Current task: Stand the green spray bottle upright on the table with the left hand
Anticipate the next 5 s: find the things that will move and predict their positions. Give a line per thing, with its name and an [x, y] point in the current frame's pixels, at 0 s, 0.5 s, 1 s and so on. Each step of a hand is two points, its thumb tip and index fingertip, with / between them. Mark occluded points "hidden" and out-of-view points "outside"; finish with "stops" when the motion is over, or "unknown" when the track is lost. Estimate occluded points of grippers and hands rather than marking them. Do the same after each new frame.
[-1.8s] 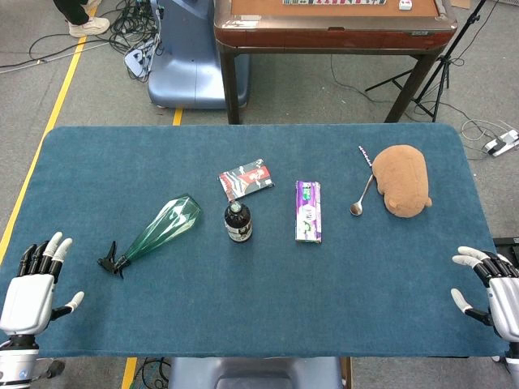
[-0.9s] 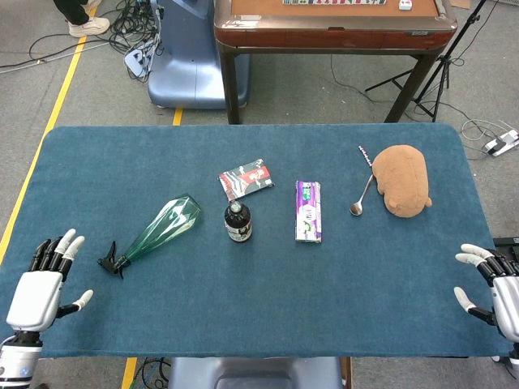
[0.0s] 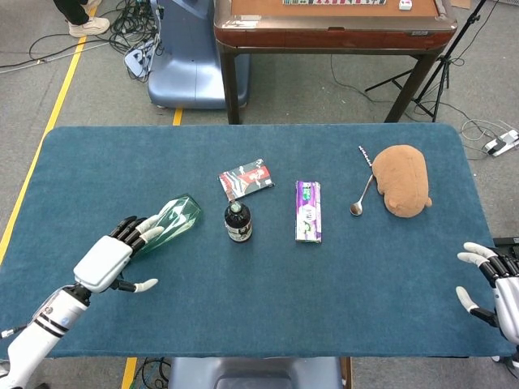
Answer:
green spray bottle: [156, 232] [156, 232] [155, 232] [152, 233] [133, 244] [121, 248] stops
left robot hand: [157, 280]/[162, 229] [184, 273]/[191, 229] [202, 263]/[207, 224] [201, 246]/[200, 211] [178, 231]/[167, 202] [157, 220]/[139, 195] [148, 221]/[131, 193] [136, 222]/[140, 202] [127, 229]/[142, 214] [120, 243]/[135, 227] [121, 254]/[139, 237]
right robot hand: [458, 288]/[459, 255] [460, 289]/[462, 256] [464, 290]/[466, 258] [470, 293]/[473, 259] [466, 290]/[468, 259] [466, 291]/[468, 259] [464, 290]/[465, 258] [461, 289]/[462, 257] [459, 289]/[459, 256] [457, 288]/[457, 256] [454, 288]/[454, 255]

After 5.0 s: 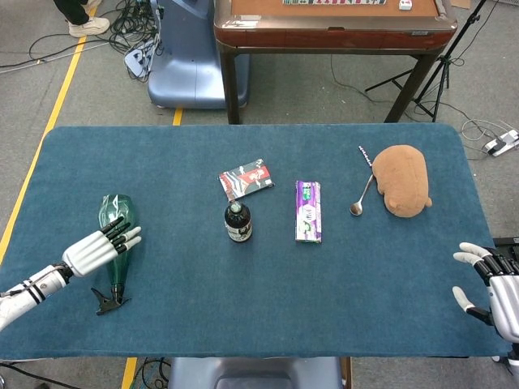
green spray bottle: [118, 248] [131, 246] [134, 241] [134, 241] [132, 243] [141, 240] [155, 232] [167, 225] [170, 224] [164, 218] [157, 226]
left robot hand: [122, 254]/[140, 238] [145, 260]/[170, 238] [145, 254]/[170, 229] [142, 253]/[163, 233] [140, 253]/[158, 238] [148, 256]/[160, 230] [162, 246]/[165, 220] [169, 234]/[170, 208] [175, 234]/[171, 207] [170, 235]/[163, 191] [162, 236]/[149, 187]
right robot hand: [454, 288]/[454, 255] [459, 289]/[459, 257] [463, 290]/[463, 258] stops

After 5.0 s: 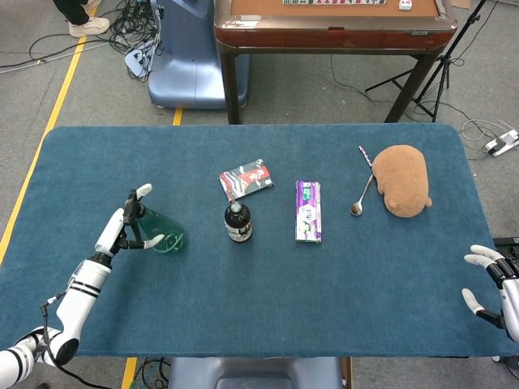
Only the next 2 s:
left robot hand: [163, 236]/[150, 186] [152, 239]/[139, 188] [131, 243]/[117, 192] [97, 254]/[82, 203] [81, 267]/[66, 216]
right robot hand: [464, 290]/[465, 258] [463, 290]/[465, 257] [461, 288]/[463, 256] [455, 288]/[455, 256] [450, 290]/[448, 258]

